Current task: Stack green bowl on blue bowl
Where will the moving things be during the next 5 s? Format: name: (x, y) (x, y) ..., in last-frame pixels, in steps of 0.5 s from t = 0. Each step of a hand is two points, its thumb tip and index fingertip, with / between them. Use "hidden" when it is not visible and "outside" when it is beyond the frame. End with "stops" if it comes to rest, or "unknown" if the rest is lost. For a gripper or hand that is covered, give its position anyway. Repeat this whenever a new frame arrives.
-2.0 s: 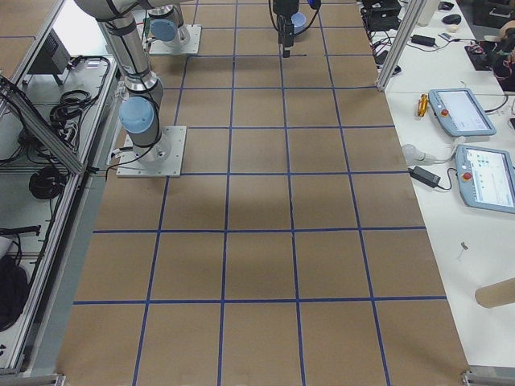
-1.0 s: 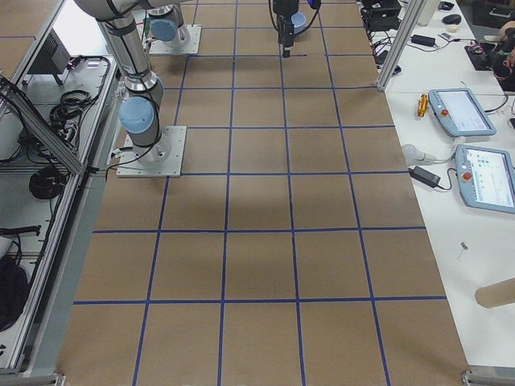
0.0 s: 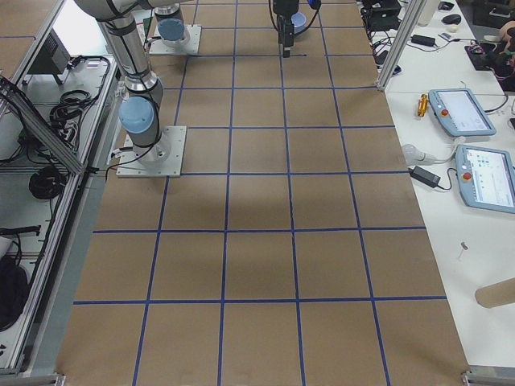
operator's hand: (505, 39)/(501, 37) (506, 41)/(501, 39) (504, 43)/(498, 43) (500, 46)/(493, 47) (495, 49)/(488, 52) (493, 50)/(485, 53) (491, 51)/(483, 52) stops

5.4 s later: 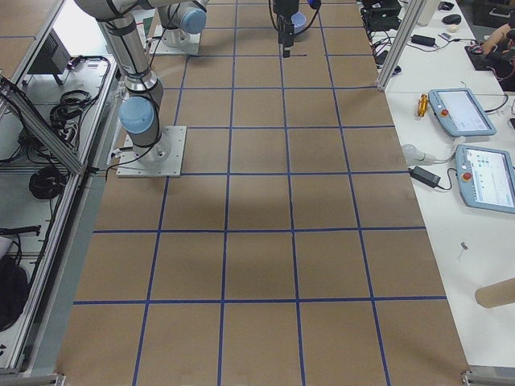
green bowl: hidden hidden hidden hidden hidden hidden hidden hidden (299, 3) (299, 9) (298, 15)

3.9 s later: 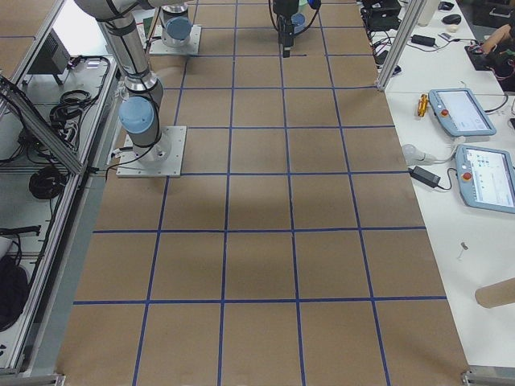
green bowl: (299, 1) (299, 7) (298, 13) (298, 18) stops

